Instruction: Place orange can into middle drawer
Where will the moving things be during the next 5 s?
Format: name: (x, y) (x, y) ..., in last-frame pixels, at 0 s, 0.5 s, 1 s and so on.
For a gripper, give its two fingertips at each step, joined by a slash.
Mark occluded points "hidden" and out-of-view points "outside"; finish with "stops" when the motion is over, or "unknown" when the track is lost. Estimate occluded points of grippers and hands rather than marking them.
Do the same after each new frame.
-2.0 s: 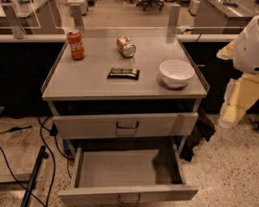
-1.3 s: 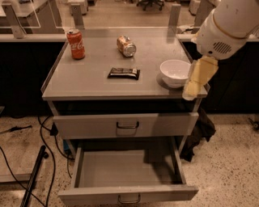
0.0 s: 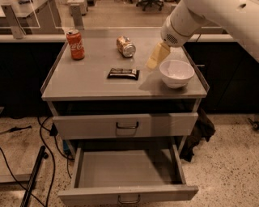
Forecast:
orange can: (126, 46) (126, 46) (126, 46) (126, 46) (126, 46) (126, 46) (126, 46) (126, 46) (125, 46) (124, 45) (124, 42)
robot gripper: (148, 69)/(161, 36) (139, 64)/(152, 36) (129, 59)/(143, 37) (121, 56)/(135, 37) (117, 56)/(132, 38) (113, 56)/(128, 39) (112, 57)/(127, 40) (114, 56)/(126, 41) (117, 54)/(125, 42) (119, 51)/(125, 41) (121, 48)/(127, 38)

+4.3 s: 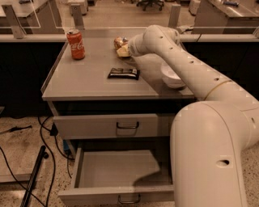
orange can: (124, 46) (124, 43) (126, 36) (132, 28) (132, 30) (132, 31) (136, 33) (144, 35) (150, 47) (154, 62) (159, 78)
robot gripper: (118, 53)/(125, 42) (120, 49)/(126, 39) (125, 43)/(131, 32) (133, 35)/(138, 23) (133, 37)/(139, 25) (134, 38)/(140, 26) (139, 40)/(145, 27) (147, 43)/(155, 28) (154, 56)/(162, 39) (159, 73)/(168, 55) (164, 90)/(173, 70)

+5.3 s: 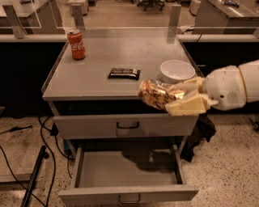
orange can: (163, 96) (161, 123) (159, 136) (156, 141) (149, 149) (142, 157) (139, 158) (137, 160) (134, 161) (130, 162) (126, 163)
robot gripper: (167, 109)/(175, 86) (166, 138)/(171, 114) (163, 151)/(167, 126) (160, 155)/(163, 131) (155, 162)/(155, 139) (146, 170)/(148, 148) (143, 171)/(145, 150) (141, 171)/(143, 151) (139, 172)/(140, 152) (134, 172)/(136, 154) (129, 173)/(131, 155)

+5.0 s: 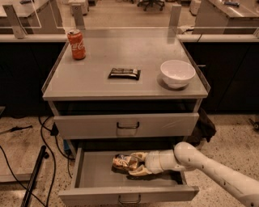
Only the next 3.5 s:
robot gripper: (129, 173)/(131, 155) (129, 173)/(131, 155) (129, 173)/(131, 155) (128, 174)/(130, 156) (126, 175)/(129, 157) (126, 175)/(129, 158) (127, 176)/(129, 158) (127, 180)/(128, 157)

